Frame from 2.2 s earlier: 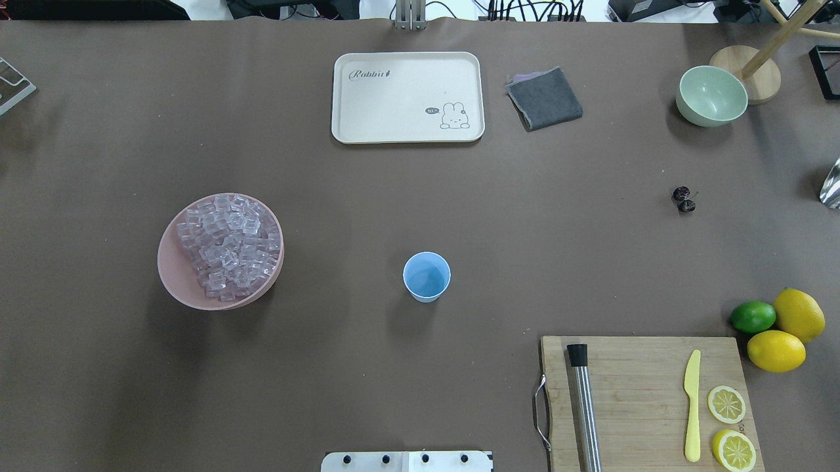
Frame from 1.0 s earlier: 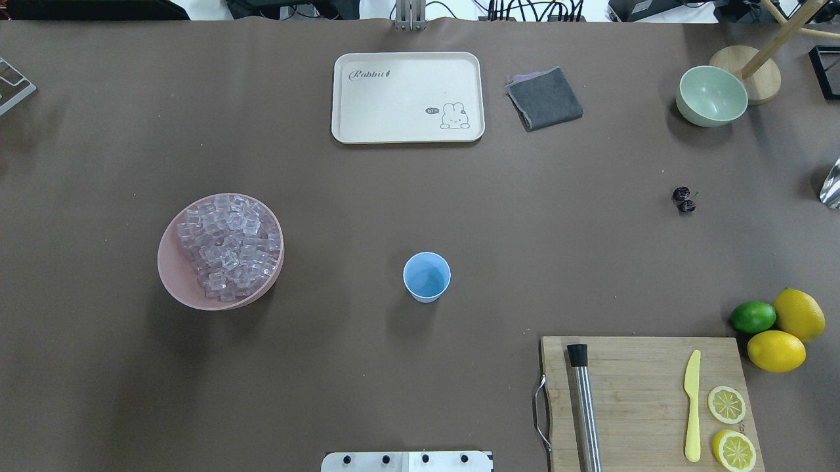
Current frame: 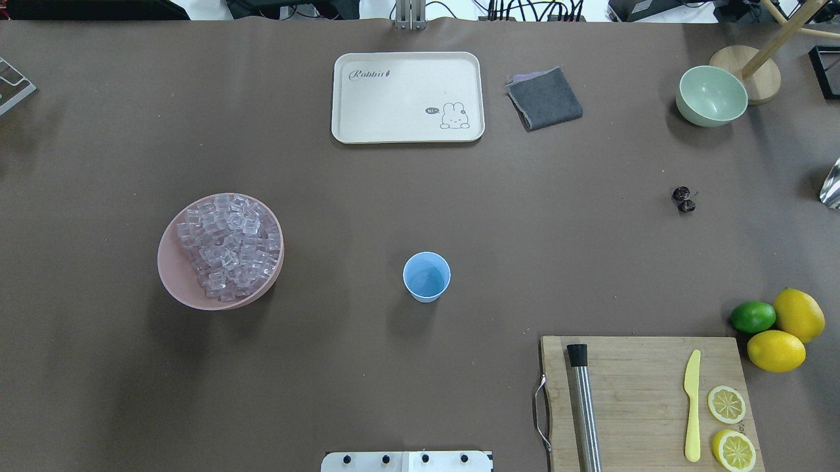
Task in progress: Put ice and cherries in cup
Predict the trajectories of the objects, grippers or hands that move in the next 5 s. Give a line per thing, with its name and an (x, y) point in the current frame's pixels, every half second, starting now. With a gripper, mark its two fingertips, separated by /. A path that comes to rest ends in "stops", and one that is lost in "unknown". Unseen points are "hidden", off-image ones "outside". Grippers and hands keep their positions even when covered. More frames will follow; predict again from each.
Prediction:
robot's left gripper: outside outside (63, 161)/(103, 172) (183, 187)/(226, 195) (230, 210)/(280, 217) (225, 228)/(273, 232) (240, 229)/(268, 232) (241, 230)/(264, 232) (240, 231)/(262, 233) (245, 231)/(258, 232) (247, 226)/(260, 227)

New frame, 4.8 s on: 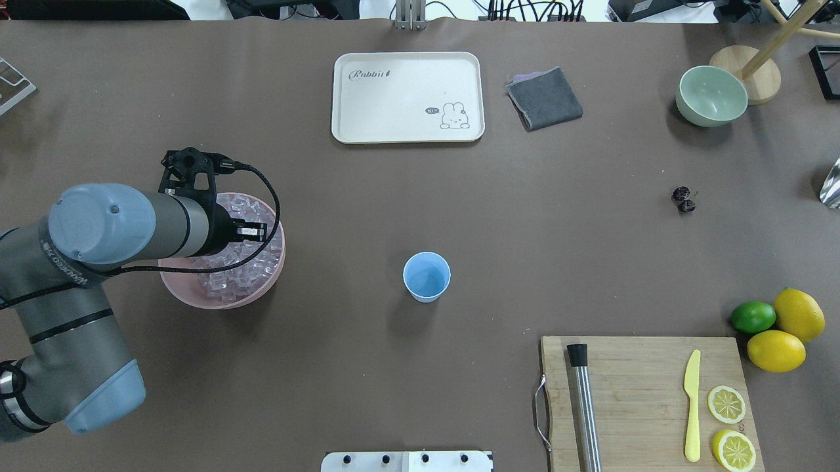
clear ice cube: (255, 228) (260, 215) (298, 209) (361, 225) (407, 251) (412, 258) hidden hidden (429, 281) stops
robot's left gripper: (246, 230)/(258, 231) (252, 221)/(265, 222) (292, 213)/(305, 212) (365, 238)/(378, 235) (405, 263)/(417, 260) (409, 270)/(424, 266) (399, 281)/(438, 271) (364, 278)/(417, 274) (249, 255)/(303, 262) (202, 246)/(253, 260) (198, 251)/(246, 264)

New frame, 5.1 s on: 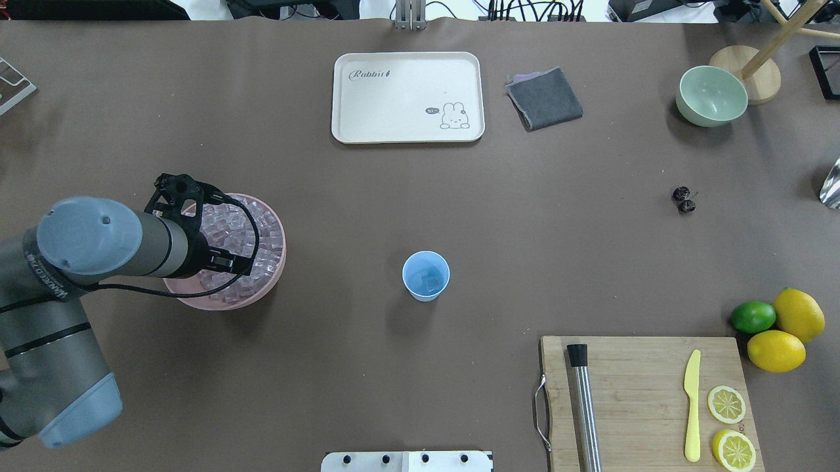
clear ice cube: (232, 277) hidden hidden hidden (238, 277) (238, 276) (238, 273) (232, 270) (235, 263) (251, 249) (260, 228)
robot's left gripper: (197, 252)/(245, 265) (199, 260)/(244, 272) (204, 272)/(249, 286) (205, 277)/(247, 289) (218, 280)/(239, 287) (222, 281)/(237, 286) (224, 278)/(237, 282) (221, 276)/(234, 280) (226, 270)/(239, 274) (247, 254)/(258, 261) (251, 226)/(260, 236)

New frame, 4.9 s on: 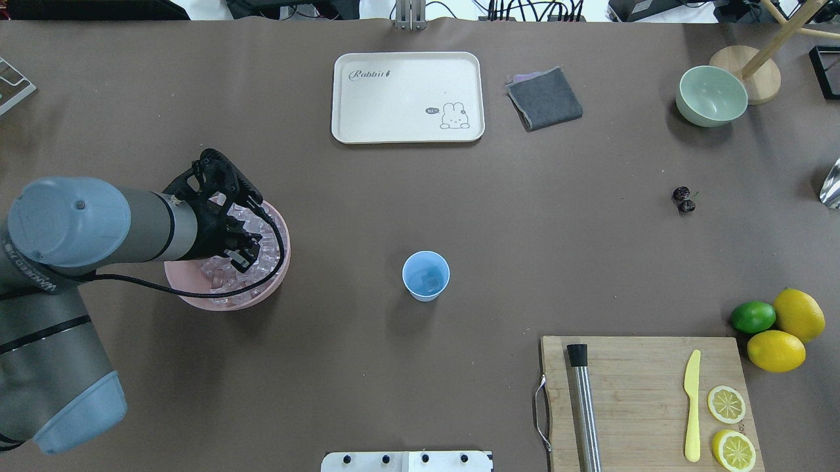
clear ice cube: (253, 229) (297, 218) (359, 236) hidden hidden hidden hidden (419, 283) stops
robot's left gripper: (249, 229)/(258, 239) (284, 217)/(294, 226) (356, 242)/(368, 248) (408, 272)/(421, 276) (416, 274)/(429, 278) (406, 273)/(438, 281) (392, 266)/(433, 275) (298, 236)/(352, 248) (220, 192)/(272, 212) (193, 154)/(236, 189) (209, 149)/(240, 188)

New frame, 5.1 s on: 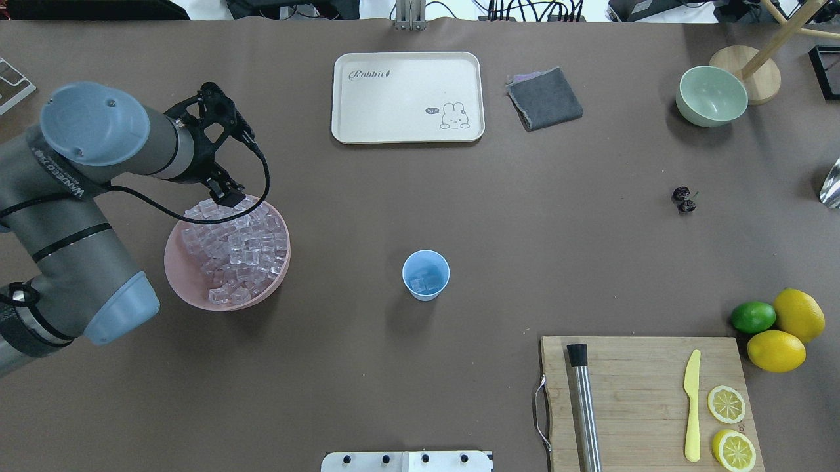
clear ice cube: (236, 296) (236, 296) (236, 296) (236, 296) hidden hidden hidden hidden (227, 305) (250, 296) (293, 276)
robot's left gripper: (208, 150)/(238, 189) (193, 165)/(224, 204) (197, 214)/(241, 240) (196, 261)/(243, 279) (199, 283)/(247, 297) (201, 287)/(248, 300) (200, 288)/(243, 301) (207, 291)/(239, 301) (219, 292)/(231, 296) (219, 284)/(232, 288) (242, 261)/(254, 264)

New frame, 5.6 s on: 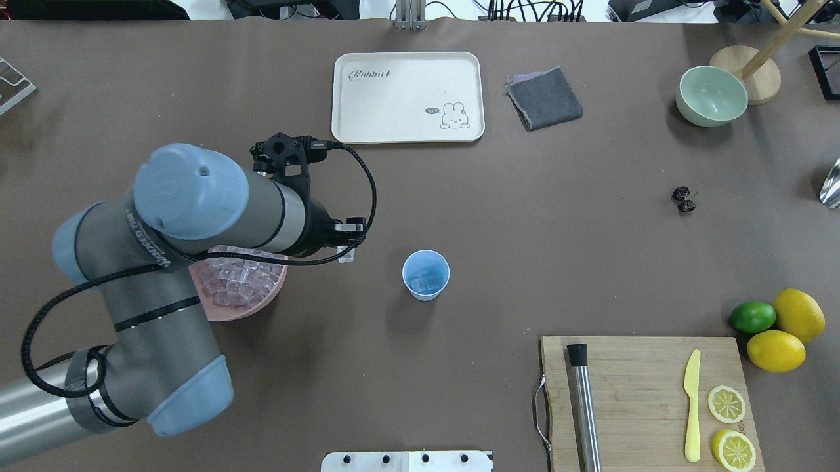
clear ice cube: (346, 253) (402, 266) (423, 272) stops
robot's left gripper: (337, 242)/(351, 241) (396, 255)/(410, 252) (413, 261)/(426, 258) (418, 259)/(431, 257) (411, 260)/(440, 254) (381, 265)/(433, 256) (300, 262)/(358, 264) (141, 232)/(205, 249) outside outside outside
robot's right gripper: outside outside outside outside outside outside (767, 179)/(817, 183) (633, 198)/(685, 206) (572, 211)/(626, 219) (553, 232)/(607, 238) (562, 245)/(614, 242)

